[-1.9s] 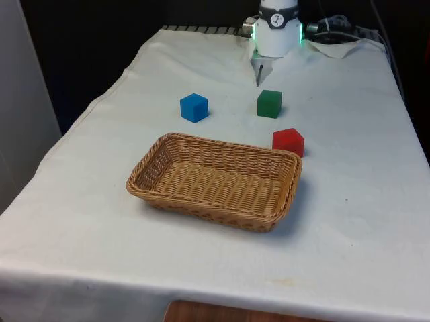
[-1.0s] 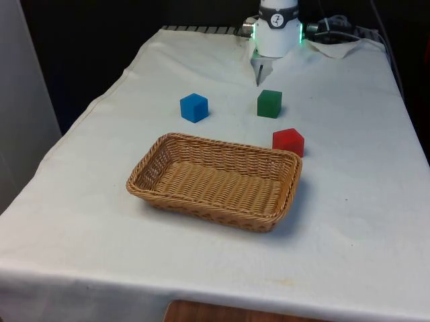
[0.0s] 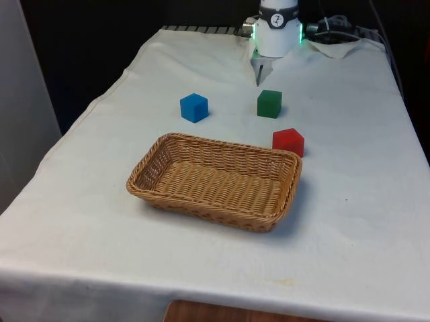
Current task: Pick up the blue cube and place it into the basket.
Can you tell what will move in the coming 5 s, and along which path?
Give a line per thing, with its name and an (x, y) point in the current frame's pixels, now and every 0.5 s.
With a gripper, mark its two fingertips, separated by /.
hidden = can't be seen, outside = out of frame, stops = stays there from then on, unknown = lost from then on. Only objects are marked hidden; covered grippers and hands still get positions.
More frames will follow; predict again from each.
black two-finger gripper: outside outside outside outside (186, 16)/(227, 24) (176, 26)/(214, 34) (173, 42)/(208, 50) (171, 49)/(203, 59) (176, 57)/(207, 66) (176, 68)/(206, 78) (177, 78)/(205, 90)

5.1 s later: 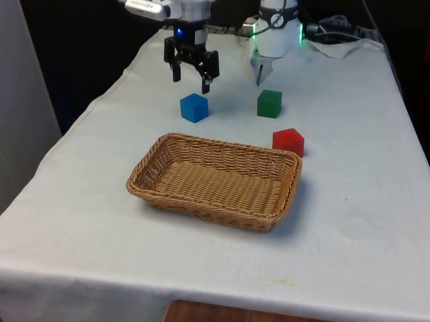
blue cube: (194, 108) (194, 108) (194, 108) (194, 108) (193, 108) (188, 106) (186, 104) (185, 84) (189, 66) (194, 55) (203, 43)
black two-finger gripper: (177, 80)/(205, 93) (180, 85)/(209, 97) (184, 91)/(212, 104) (183, 100)/(211, 112) (178, 101)/(204, 113) (180, 101)/(197, 112) (178, 99)/(196, 109) (177, 80)/(196, 91) (179, 62)/(199, 72) (185, 51)/(205, 61) (194, 40)/(216, 50)

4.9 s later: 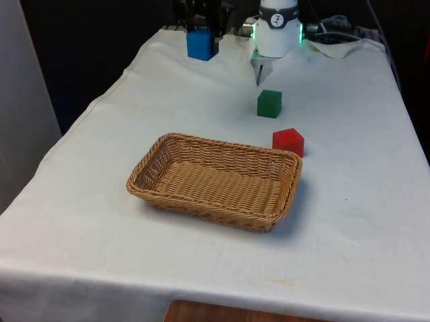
blue cube: (202, 44) (211, 40) (215, 54) (220, 74) (217, 102) (207, 132) (204, 155) (206, 171) (209, 176) (214, 177) (214, 177)
black two-finger gripper: (192, 41)/(214, 51) (201, 38)/(223, 47) (204, 52)/(228, 61) (208, 72)/(233, 81) (205, 100)/(231, 110) (194, 129)/(221, 140) (192, 152)/(219, 163) (193, 168)/(221, 178) (196, 173)/(223, 183) (187, 170)/(232, 184) (191, 149)/(239, 161)

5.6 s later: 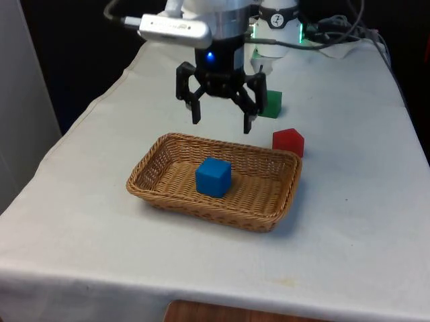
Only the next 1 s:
black two-finger gripper: (196, 123)/(247, 133) (209, 107)/(262, 115) (221, 91)/(277, 97)

